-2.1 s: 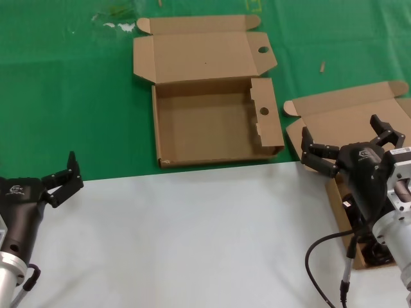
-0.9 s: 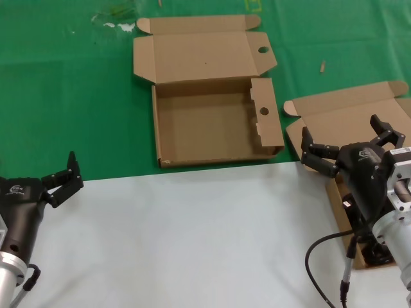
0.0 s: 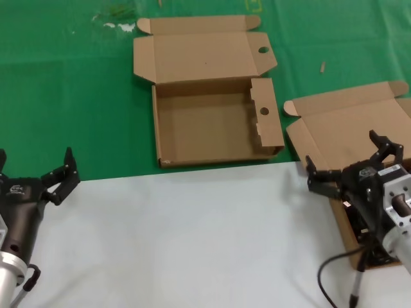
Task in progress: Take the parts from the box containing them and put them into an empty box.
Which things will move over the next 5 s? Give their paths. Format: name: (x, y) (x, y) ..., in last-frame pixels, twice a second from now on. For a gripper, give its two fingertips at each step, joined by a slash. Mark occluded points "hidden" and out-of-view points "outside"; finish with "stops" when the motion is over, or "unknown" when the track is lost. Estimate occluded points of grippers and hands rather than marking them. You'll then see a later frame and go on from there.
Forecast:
bundled black power cable: (384, 198) (384, 198) (384, 198) (384, 198) (384, 198) (384, 196) (384, 191) (385, 190) (380, 181) (353, 124) (278, 78)
robot's left gripper: (1, 151)/(66, 150) (14, 147)/(57, 146) (28, 144)/(45, 143) (34, 143)/(40, 143) stops
robot's right gripper: (308, 159)/(368, 135) (317, 187)/(363, 135) (350, 203)/(365, 135) (387, 230)/(379, 162) (406, 232)/(392, 169) (400, 219)/(388, 167) (389, 205)/(383, 176) (380, 203)/(378, 194) (384, 197)/(383, 190) (362, 135)/(361, 128) (270, 75)/(269, 67)

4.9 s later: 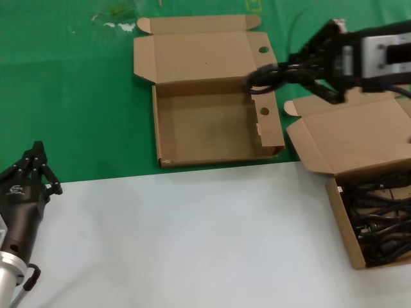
bundled black power cable: (290, 75) (227, 88) (213, 116) (212, 124) (211, 131) stops
robot's left gripper: (35, 143)/(39, 143) (35, 143)/(39, 143) (35, 143)/(39, 143) (35, 143)/(39, 143) (35, 143)/(39, 143) (33, 143)/(40, 143) (28, 144)/(45, 143) (13, 147)/(58, 146) (1, 152)/(67, 151) outside/(69, 152) outside/(70, 153)
robot's right gripper: (287, 79)/(286, 72) (222, 91)/(222, 84) (207, 118)/(206, 112) (204, 118)/(204, 107) (206, 97)/(211, 68) (207, 94)/(226, 39) (204, 99)/(239, 37) (214, 100)/(263, 44) (237, 102)/(296, 61) (271, 114)/(335, 88) (304, 132)/(369, 120)

